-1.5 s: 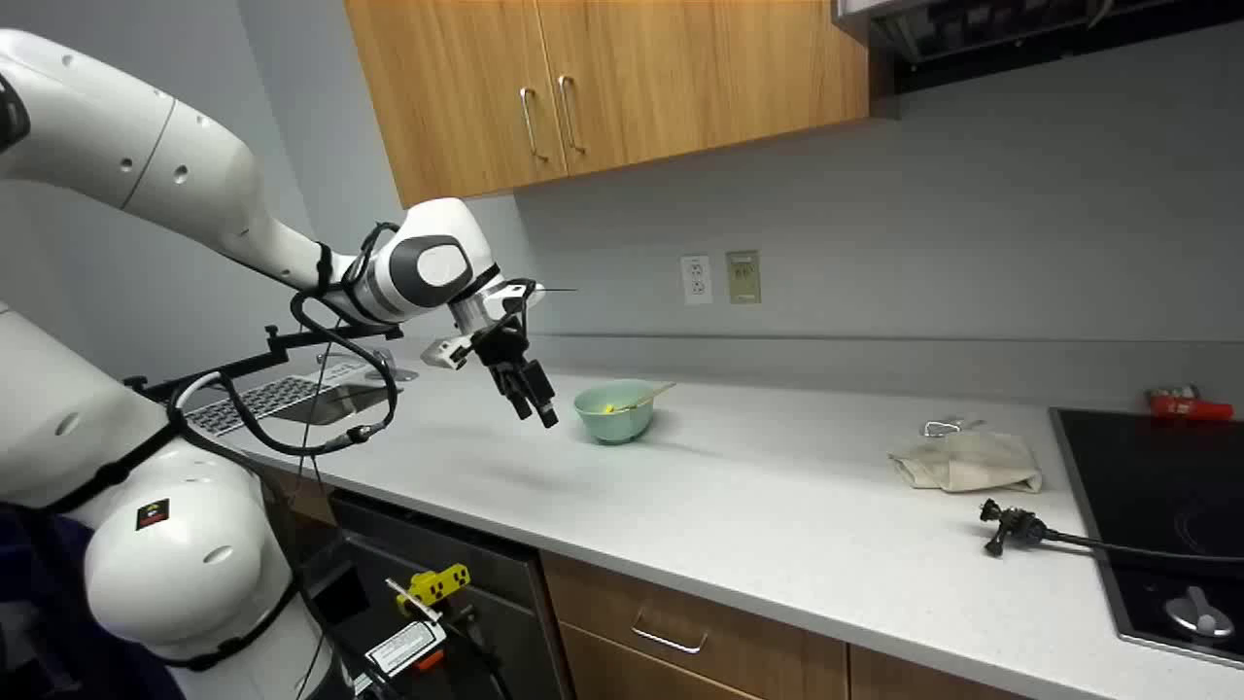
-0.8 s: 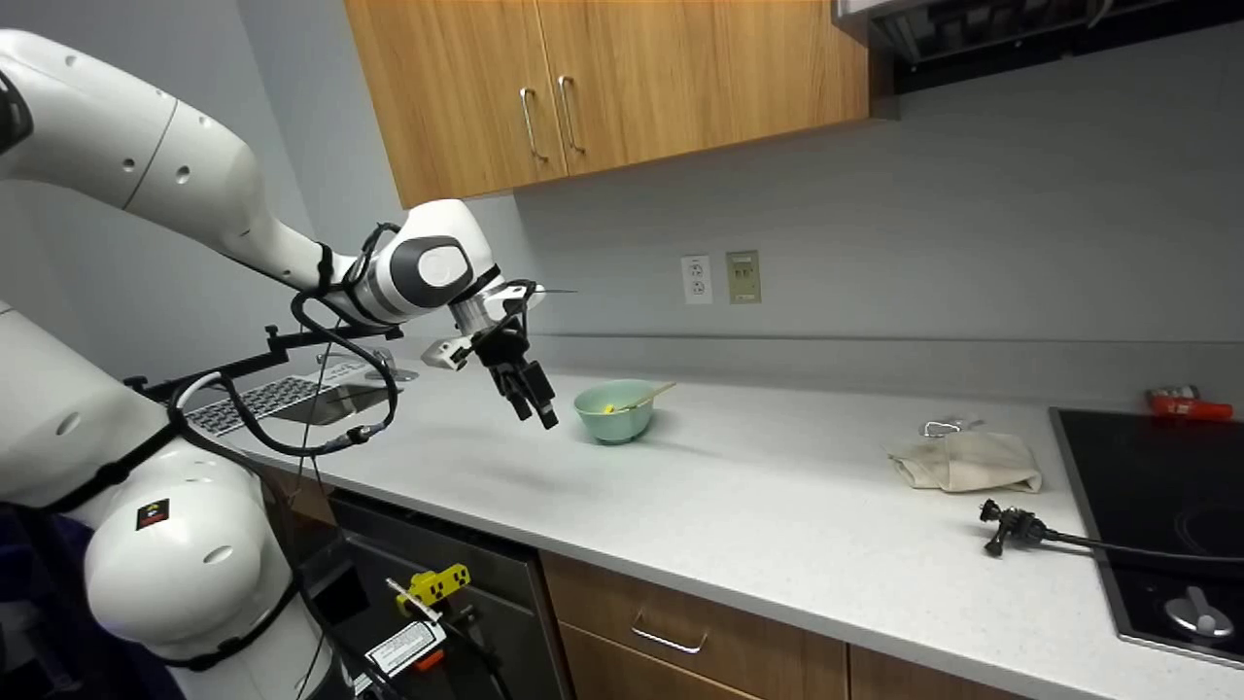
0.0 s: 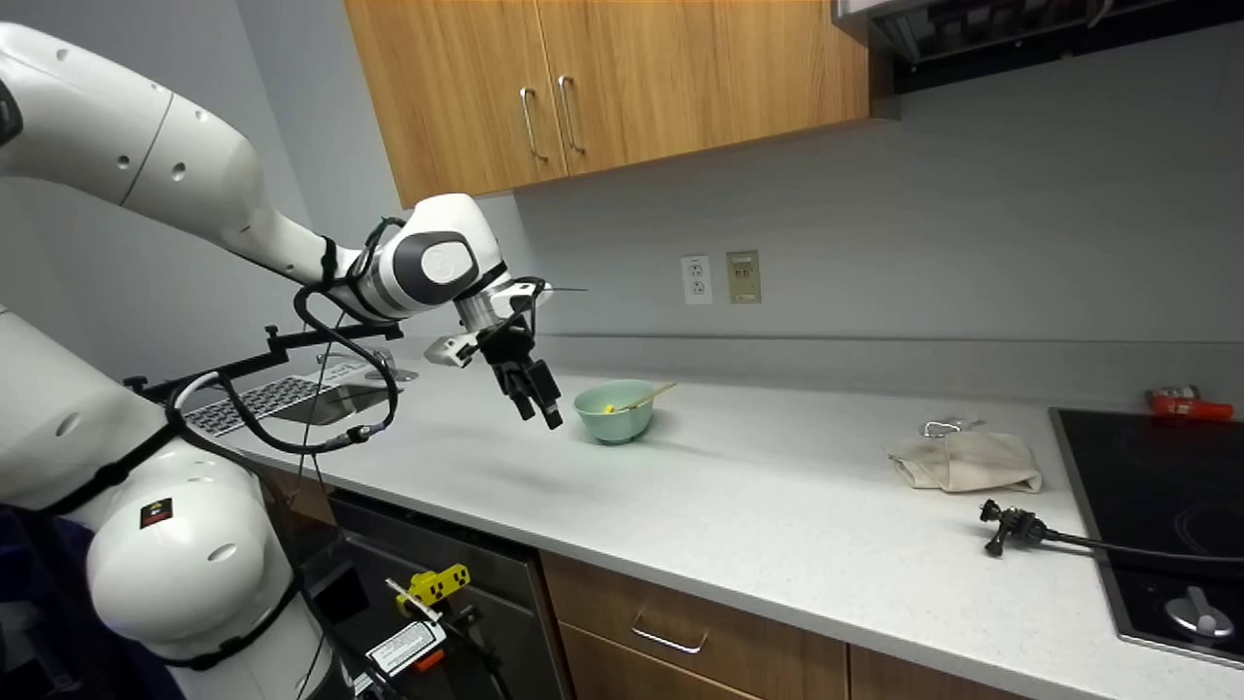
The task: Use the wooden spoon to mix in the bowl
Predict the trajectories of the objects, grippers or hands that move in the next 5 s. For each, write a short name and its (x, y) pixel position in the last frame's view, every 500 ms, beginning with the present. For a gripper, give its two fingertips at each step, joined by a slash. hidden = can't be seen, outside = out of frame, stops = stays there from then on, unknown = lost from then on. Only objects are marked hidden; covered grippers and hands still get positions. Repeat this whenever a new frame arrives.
gripper: (556, 424)/(531, 417) (571, 407)/(538, 399) (574, 409)/(540, 401) (603, 408)/(562, 405) (610, 406)/(568, 403) (639, 380)/(593, 390) (657, 367)/(610, 383) (657, 363)/(610, 382) (651, 369)/(606, 392) (662, 380)/(619, 404) (671, 382)/(629, 407)

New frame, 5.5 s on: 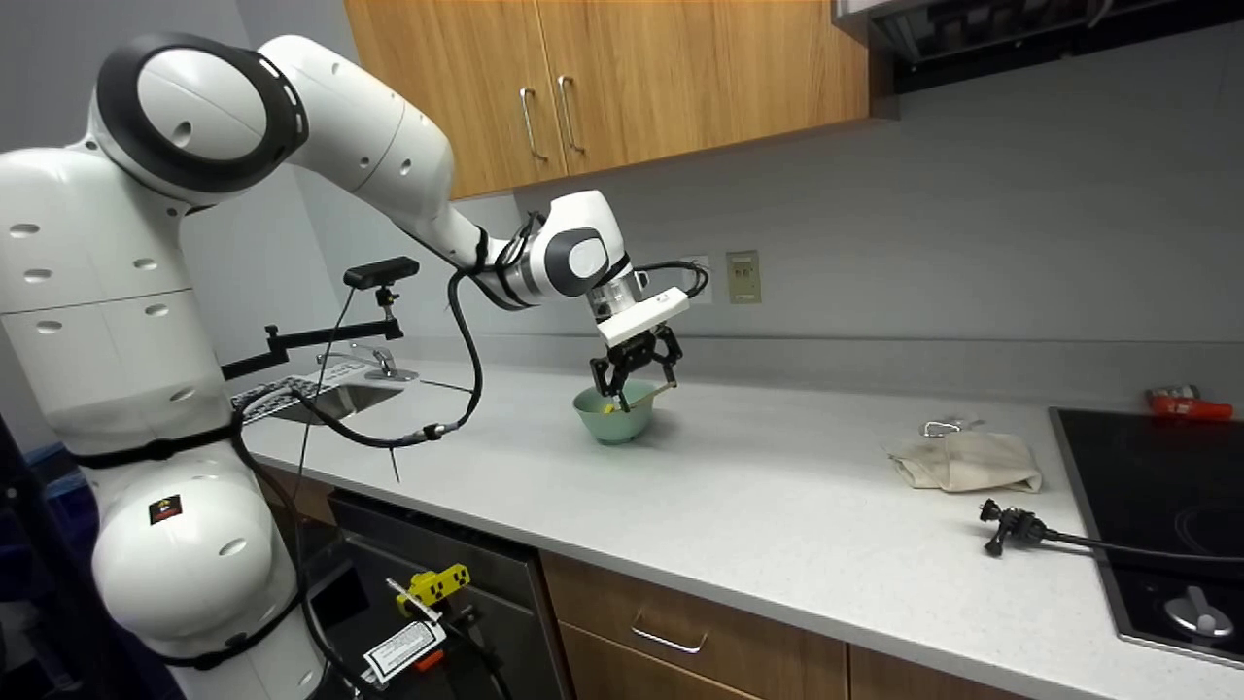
gripper: (672, 386)/(629, 410) (664, 402)/(634, 416) (655, 406)/(646, 410) (662, 386)/(654, 391) (660, 381)/(652, 386) (669, 376)/(663, 381) (667, 375)/(661, 381) (646, 374)/(640, 380) stops

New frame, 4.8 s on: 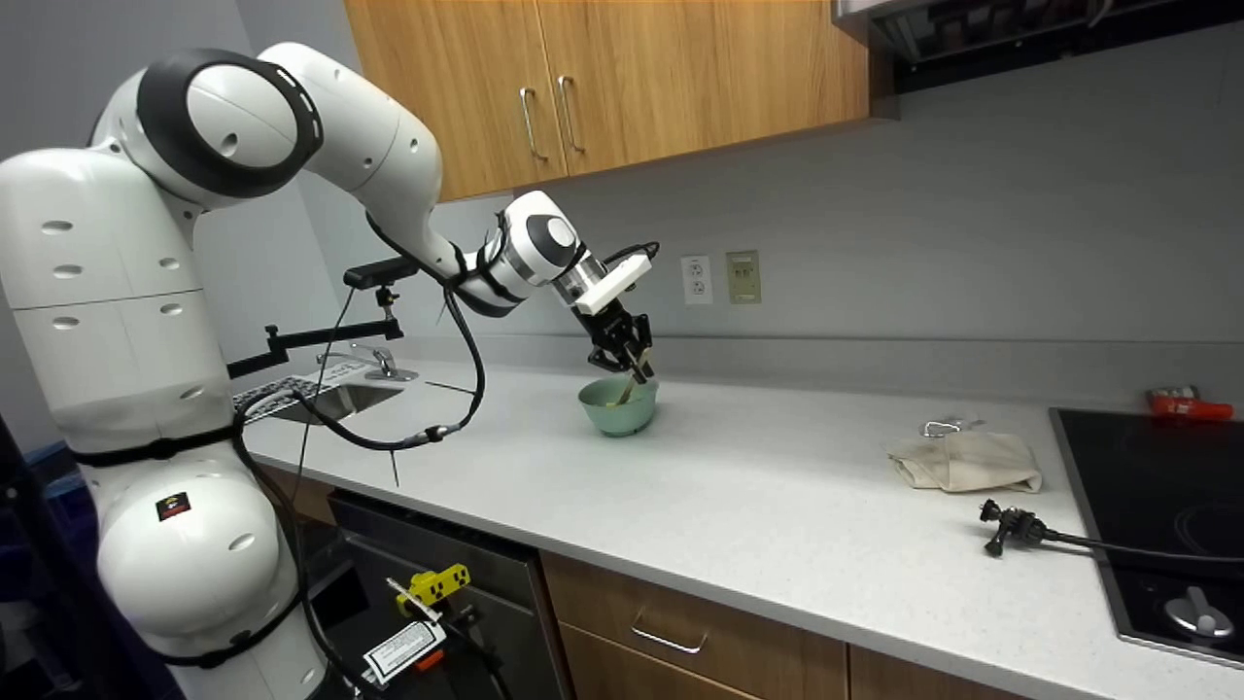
gripper: (651, 375)/(645, 381) (664, 365)/(658, 371) (665, 368)/(660, 374) (651, 368)/(645, 373) (662, 362)/(657, 368) (653, 368)/(647, 374) (659, 374)/(654, 380) (674, 371)/(669, 377) (681, 364)/(676, 370) (668, 374)/(664, 381) (653, 377)/(648, 383)

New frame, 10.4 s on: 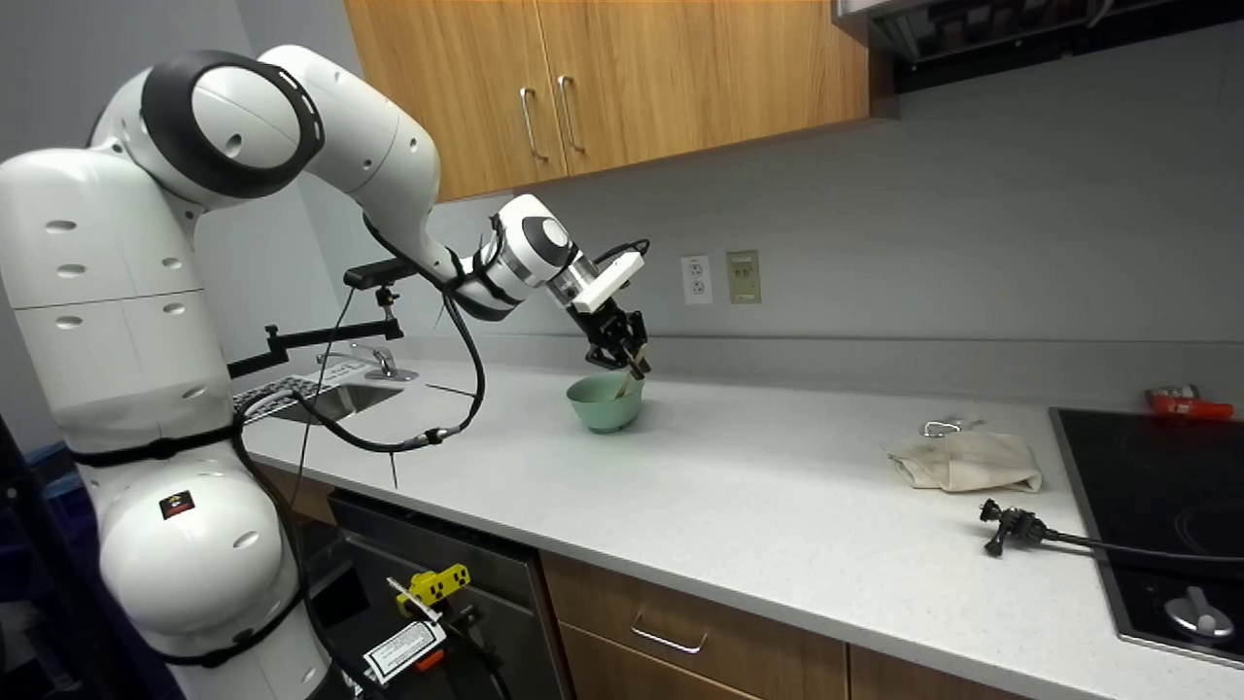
wooden spoon: (628, 381) (611, 381) (622, 379) (612, 386) (602, 392) (599, 387) (600, 382) (602, 385) (591, 391) stops
mint green bowl: (604, 402) (605, 402) (606, 401) (596, 402) (586, 403) (580, 404) stops
gripper: (648, 371)/(643, 376) (632, 367)/(627, 372) (644, 363)/(639, 370) (651, 369)/(646, 375) (622, 387)/(616, 391) (619, 377)/(613, 382) (627, 369)/(621, 374) (629, 375)/(623, 380) (611, 387)/(605, 391) (604, 385)/(597, 389) (613, 380)/(600, 387)

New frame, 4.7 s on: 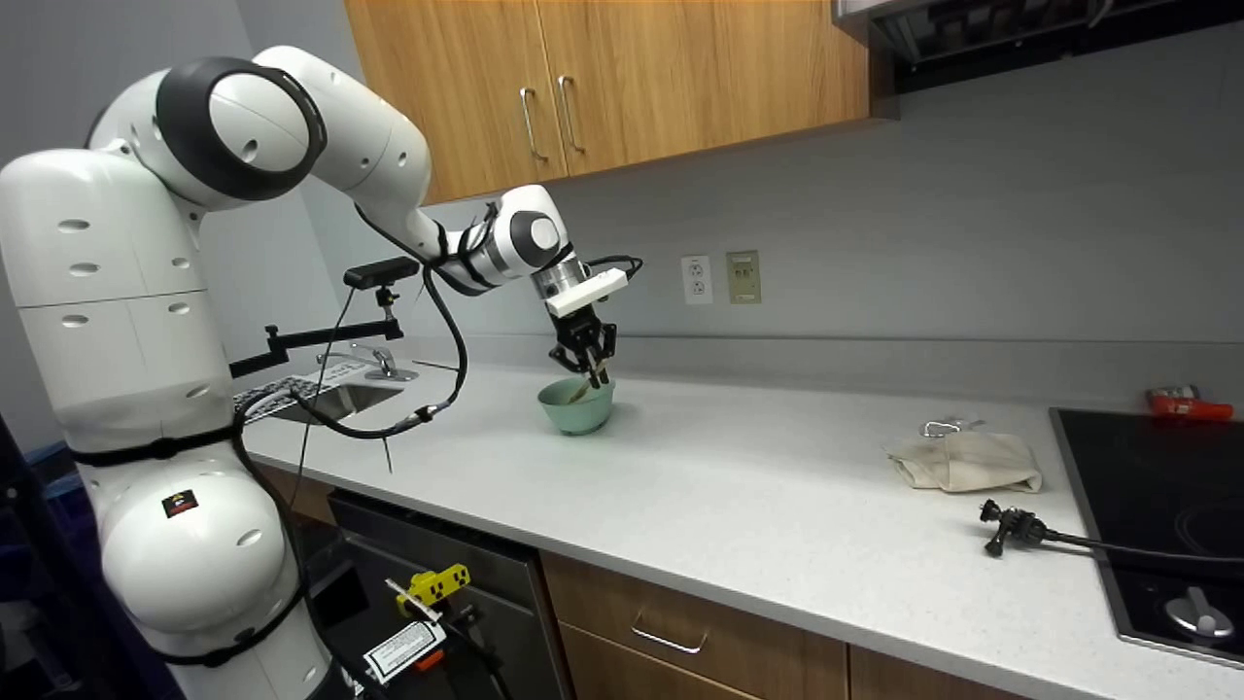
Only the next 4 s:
gripper: (606, 382)/(599, 386) (617, 377)/(596, 388) (626, 355)/(586, 377) (613, 340)/(570, 360) (597, 330)/(551, 345) (586, 326)/(540, 338) (573, 319)/(525, 327) (577, 293)/(529, 297) (577, 292)/(530, 296)

